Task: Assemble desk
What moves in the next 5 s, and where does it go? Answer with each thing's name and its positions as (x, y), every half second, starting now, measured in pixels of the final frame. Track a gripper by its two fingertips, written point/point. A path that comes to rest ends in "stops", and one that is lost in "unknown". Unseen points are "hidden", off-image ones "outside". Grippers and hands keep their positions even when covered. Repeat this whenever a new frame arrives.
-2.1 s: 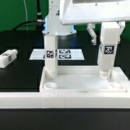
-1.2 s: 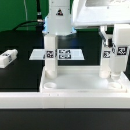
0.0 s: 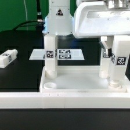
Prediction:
white desk leg: (119, 61) (119, 63) (119, 63) (119, 62) (119, 61) (119, 60) (120, 59) (120, 58) (122, 55) (121, 56) (119, 59)
gripper: (111, 56)/(122, 55) (110, 59)/(122, 58) (110, 59)/(122, 58) (111, 58)/(122, 57) (111, 55)/(123, 55) (111, 55)/(122, 55) (112, 55)/(124, 54) (112, 54)/(124, 54) (114, 48)/(126, 48) (113, 52)/(124, 52) (111, 54)/(122, 54)

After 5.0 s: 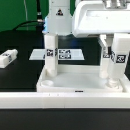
white desk leg: (119, 59) (119, 59) (120, 58) (119, 58) (117, 58) (117, 57) (116, 48) (114, 47) (111, 52) (112, 54) (113, 55)
white desk tabletop: (80, 79) (79, 79) (78, 78) (78, 78) (76, 78) (76, 78) (76, 78) (76, 78) (76, 78) stops
gripper: (111, 54)/(122, 54) (110, 54)/(122, 54) (112, 53)/(123, 53) (111, 53)/(122, 53) (108, 53)/(120, 53) (109, 53)/(120, 53) (106, 41)/(118, 42) (105, 42)/(117, 42) (102, 48)/(114, 48) (103, 50)/(114, 51) (104, 50)/(116, 51)

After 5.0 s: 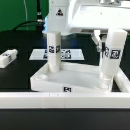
white desk leg: (113, 55) (111, 51) (109, 48) (109, 50) (110, 52) (110, 55) (109, 59) (113, 60) (115, 60) stops
gripper: (104, 50)/(116, 51) (100, 44)/(112, 44) (102, 44)/(114, 44) (100, 45)/(112, 44) (102, 47)/(113, 47) (101, 53)/(112, 53) (100, 56)/(112, 55) (103, 56)/(114, 55) (107, 56)/(118, 55) stops

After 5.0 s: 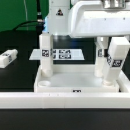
white desk leg: (115, 61) (116, 62) (116, 64) (116, 64) stops
gripper: (107, 56)/(118, 56) (106, 57)/(117, 56) (107, 60)/(118, 59) (108, 60)/(119, 60) (105, 60)/(123, 59) (101, 60)/(126, 59) (104, 51)/(129, 49) (104, 52)/(129, 50) (102, 49)/(127, 46) (103, 50)/(129, 47) (104, 51)/outside

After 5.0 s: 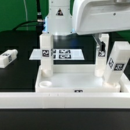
white desk leg: (117, 64) (117, 64) (116, 65) (113, 64) (112, 63) (112, 63) (113, 64) (114, 65) (113, 65) stops
white desk tabletop: (77, 79) (77, 79) (78, 79) (77, 78) (77, 78) (78, 78) (80, 79) (83, 81) stops
gripper: (104, 51)/outside (104, 55)/outside (111, 55)/(124, 54) (108, 53)/(120, 52) (106, 52)/(119, 51) (106, 52)/(119, 51) (108, 52)/(121, 53) (110, 52)/(121, 54) (109, 52)/(120, 54) (102, 52)/(128, 55) (100, 54)/(129, 54)

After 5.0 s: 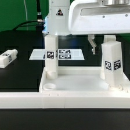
white desk leg: (113, 65) (113, 65) (113, 65) (115, 65) (116, 66) (117, 66) stops
white desk tabletop: (83, 81) (83, 81) (79, 80) (81, 80) (82, 81) stops
gripper: (100, 54)/(129, 54) (99, 55)/(127, 53) (103, 55)/(122, 53) (108, 55)/(121, 54) (111, 54)/(123, 55) (112, 54)/(122, 56) (106, 54)/outside (105, 55)/outside (105, 56)/outside (110, 56)/(126, 55) (112, 56)/(125, 56)

